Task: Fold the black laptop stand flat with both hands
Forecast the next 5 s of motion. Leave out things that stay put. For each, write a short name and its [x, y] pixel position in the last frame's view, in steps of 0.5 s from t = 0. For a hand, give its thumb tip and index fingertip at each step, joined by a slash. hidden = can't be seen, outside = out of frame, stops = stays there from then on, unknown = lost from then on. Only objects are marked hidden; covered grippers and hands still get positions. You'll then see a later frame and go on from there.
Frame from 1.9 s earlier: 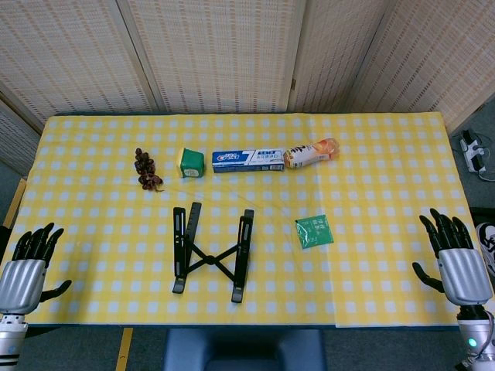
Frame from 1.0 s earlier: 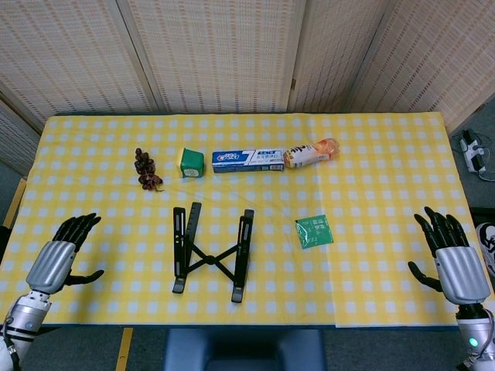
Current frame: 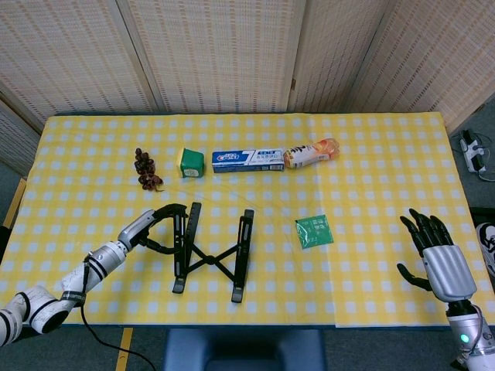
black folding laptop stand: [213, 252] [218, 254] [216, 258] [213, 261] stops
left robot hand: [178, 250]/[186, 208] [189, 253]/[197, 234] [176, 276]/[189, 251] [169, 295]/[184, 262] [171, 299]/[185, 264] [172, 297]/[187, 260] [169, 289]/[185, 253] [166, 284]/[180, 249] [165, 285]/[177, 252] [169, 287]/[178, 261] [174, 283]/[180, 266]
right robot hand: [398, 264]/[401, 217] [390, 267]/[391, 220] [347, 280]/[340, 231] [289, 302]/[273, 252] [252, 305]/[236, 252] [238, 299]/[225, 258] [235, 297]/[223, 267] [236, 298]/[224, 275] [238, 298]/[225, 273] [239, 300]/[225, 260] [240, 301]/[226, 256]

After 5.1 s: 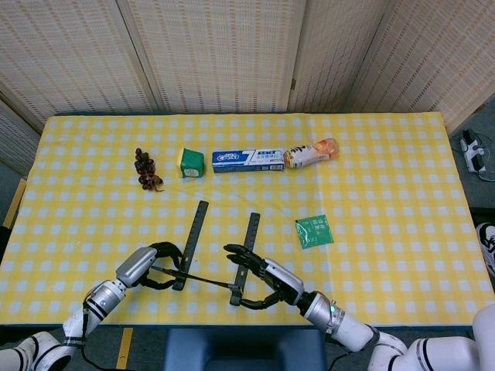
left robot hand: [175, 281]/[180, 267] [177, 280]/[180, 268] [176, 279]/[177, 269] [175, 281]/[176, 271] [179, 283]/[181, 273] [178, 284]/[186, 270] [164, 279]/[177, 252] [158, 274]/[171, 245] [159, 265]/[172, 236] [169, 250]/[191, 214] [180, 236]/[204, 200]
right robot hand: [240, 301]/[227, 257] [240, 301]/[228, 257] [240, 301]/[228, 257] [240, 302]/[228, 258] [241, 304]/[230, 259] [239, 305]/[228, 257] [229, 289]/[222, 235] [242, 250]/[247, 198] [263, 241]/[271, 183] [273, 267]/[260, 226] [270, 277]/[254, 255]

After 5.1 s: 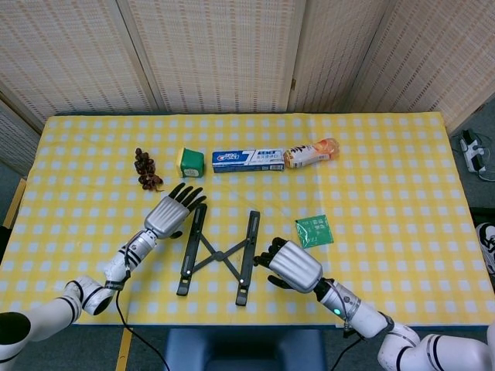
black folding laptop stand: [219, 255] [220, 256] [222, 257] [224, 259] [226, 261] [227, 264] [226, 266] [226, 266] [226, 266] [224, 265] [230, 266]
left robot hand: [182, 233]/[206, 197] [189, 235]/[213, 199] [192, 237]/[215, 201] [194, 239]/[217, 204] [199, 245]/[222, 208] [207, 252]/[229, 213] [199, 245]/[218, 204] [185, 240]/[200, 195] [177, 237]/[188, 192] [172, 236]/[183, 191] [172, 236]/[182, 191]
right robot hand: [268, 277]/[254, 259] [268, 273]/[254, 257] [267, 275]/[253, 261] [261, 276]/[247, 264] [251, 278]/[237, 266] [243, 277]/[230, 265] [237, 277]/[215, 263] [225, 278]/[206, 263] [218, 278]/[202, 264] [215, 279]/[201, 263] [219, 277]/[207, 245]

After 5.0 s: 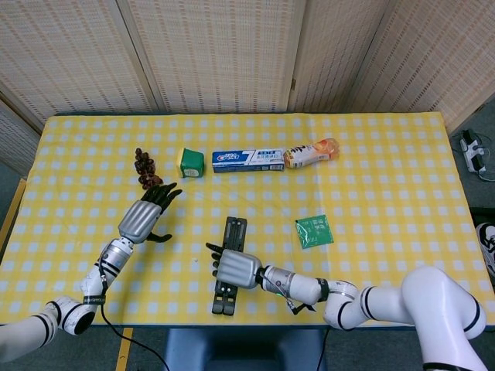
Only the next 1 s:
left robot hand: [172, 236]/[182, 191] [162, 230]/[172, 184] [117, 230]/[117, 181]
right robot hand: [219, 277]/[207, 245] [235, 255]/[218, 244] [339, 237]/[319, 196]

